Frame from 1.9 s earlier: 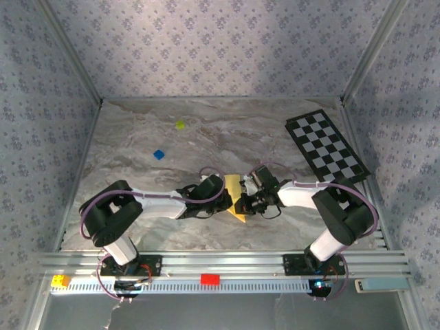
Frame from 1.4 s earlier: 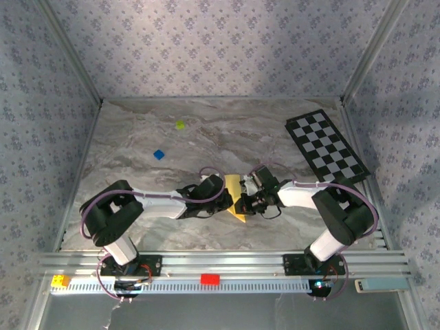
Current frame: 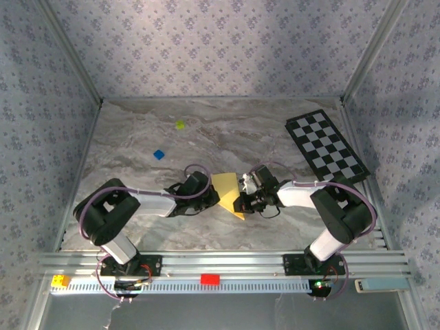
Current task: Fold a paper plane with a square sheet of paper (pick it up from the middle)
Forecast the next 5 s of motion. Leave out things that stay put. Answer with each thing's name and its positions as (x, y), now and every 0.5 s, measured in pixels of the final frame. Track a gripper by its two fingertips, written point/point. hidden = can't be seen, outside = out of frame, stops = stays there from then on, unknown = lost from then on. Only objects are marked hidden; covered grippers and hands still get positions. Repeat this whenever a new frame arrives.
robot's left gripper: (217, 198)/(217, 198) (216, 195)/(216, 195) (228, 200)/(228, 200) (228, 201)/(228, 201) (228, 201)/(228, 201) (228, 201)/(228, 201) (228, 201)/(228, 201) (228, 201)/(228, 201) (227, 201)/(227, 201) (224, 202)/(224, 202) (215, 198)/(221, 195)
robot's right gripper: (234, 211)/(234, 211) (234, 211)/(234, 211) (234, 211)/(234, 211) (234, 211)/(235, 211) (235, 212)/(235, 212) (236, 215)/(236, 215) (237, 214)/(237, 214) (239, 216)/(239, 216) (241, 219)/(241, 219) (242, 205)/(246, 205) (240, 205)/(247, 205)

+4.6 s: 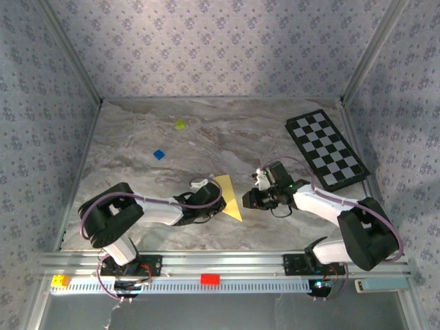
robot's left gripper: (223, 203)/(223, 203) (211, 196)/(218, 192) (196, 198)/(205, 193) (203, 199)/(210, 195) (210, 196)/(215, 192) (214, 194)/(217, 192) (215, 189)/(216, 189) stops
robot's right gripper: (242, 204)/(247, 205) (239, 205)/(246, 206) (234, 204)/(241, 204) (234, 203)/(240, 204) (234, 203)/(241, 204) (235, 204)/(241, 204) (238, 200)/(245, 201) (234, 207)/(241, 203) (228, 212)/(234, 205) (226, 207)/(231, 201) (227, 205)/(230, 201)

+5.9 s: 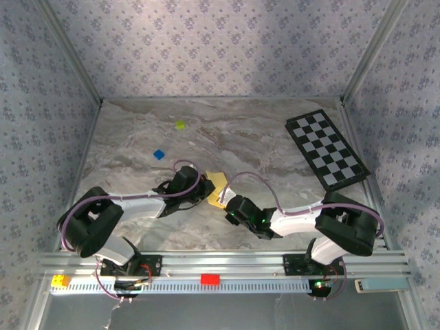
robot's left gripper: (214, 187)/(214, 187) (213, 188)/(215, 186) (205, 184)/(211, 178) (208, 186)/(208, 186) (210, 190)/(210, 190) (211, 192)/(211, 192) (209, 195)/(209, 195) (210, 195)/(210, 195) (210, 195)/(210, 195) (214, 186)/(214, 186) (223, 187)/(223, 187)

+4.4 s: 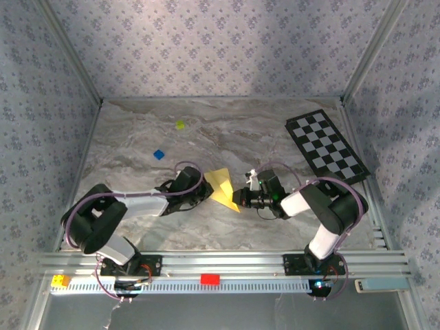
robot's left gripper: (211, 190)/(212, 190) (223, 185)/(223, 185) (225, 186)/(225, 186) stops
robot's right gripper: (230, 198)/(230, 199) (231, 198)/(231, 198) (231, 198)/(231, 198) (231, 198)/(231, 198) (231, 198)/(231, 198) (231, 197)/(232, 198) (234, 200)/(236, 201) (234, 202)/(236, 203) (235, 205)/(237, 206) (236, 206)/(238, 207) (238, 209)/(239, 210)

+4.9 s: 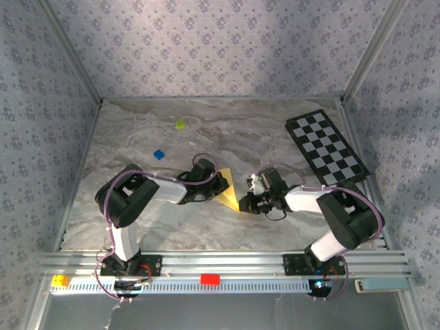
robot's right gripper: (238, 209)/(239, 210) (240, 207)/(244, 208) (230, 198)/(230, 198) (229, 202)/(230, 202) (232, 205)/(232, 205) (237, 211)/(237, 211) (242, 214)/(242, 214) (230, 196)/(230, 196) (229, 199)/(229, 199) stops

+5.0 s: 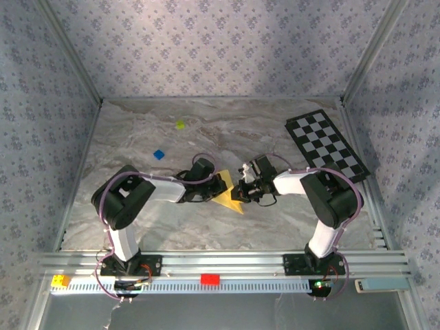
robot's left gripper: (225, 188)/(225, 188) (214, 178)/(214, 178) (205, 172)/(205, 172) (219, 176)/(219, 176) (219, 184)/(219, 184) stops

